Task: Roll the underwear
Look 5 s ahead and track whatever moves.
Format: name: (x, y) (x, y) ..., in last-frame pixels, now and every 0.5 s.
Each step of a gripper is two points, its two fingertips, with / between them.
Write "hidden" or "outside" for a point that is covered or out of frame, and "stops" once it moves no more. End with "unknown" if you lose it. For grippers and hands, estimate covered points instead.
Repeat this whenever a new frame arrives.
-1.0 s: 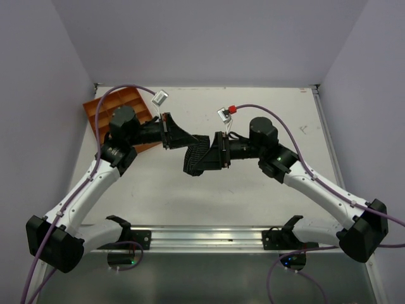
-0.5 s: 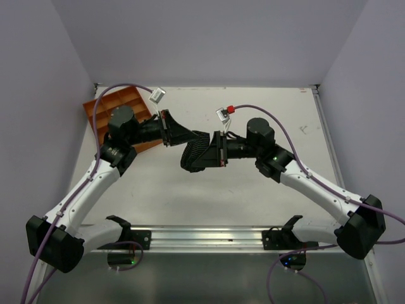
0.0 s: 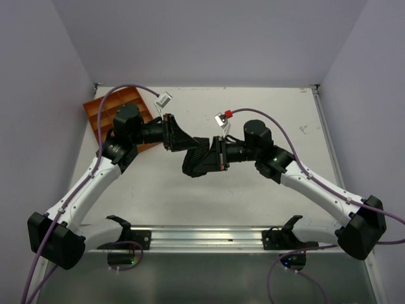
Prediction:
black striped underwear: (196, 157) (197, 154) (197, 151) (192, 141) (160, 128) (131, 120) (123, 123) (125, 123) (127, 122) stops
robot's left gripper: (196, 141)/(200, 144) (195, 148)/(199, 151) (199, 149)/(199, 149) (193, 129)/(193, 129) (138, 107)/(138, 107) (123, 107)/(123, 107) (108, 116)/(109, 116) (114, 118)/(115, 118) (122, 113)/(122, 113) (125, 116)/(125, 116) (130, 118)/(130, 117)
robot's right gripper: (194, 170)/(195, 170) (196, 173)/(196, 173) (196, 176)/(199, 175) (202, 182)/(210, 180) (211, 190)/(219, 187) (215, 193)/(222, 189) (218, 197)/(225, 193) (221, 201)/(229, 197) stops

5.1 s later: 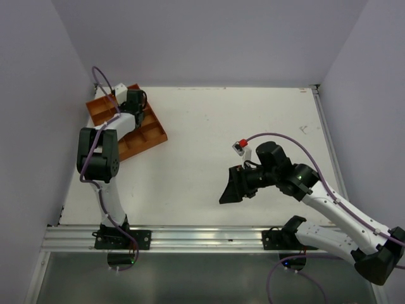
robot's left gripper: (131, 116)/(131, 116) (130, 117)/(138, 113) (129, 119)/(140, 115) (130, 122)/(138, 119) (128, 119)/(128, 119) (132, 125)/(132, 125) (130, 125)/(130, 125) (127, 127)/(127, 127) (129, 130)/(129, 130) (125, 117)/(131, 116) (185, 137)/(197, 139)
robot's right gripper: (220, 201)/(228, 197) (220, 201)/(228, 197) (220, 200)/(228, 197) (220, 199)/(228, 196) (219, 197)/(226, 194) (219, 196)/(226, 193) (218, 195)/(226, 192) (219, 195)/(227, 192) (221, 197)/(229, 194) (224, 187)/(233, 184) (235, 163)/(258, 163)

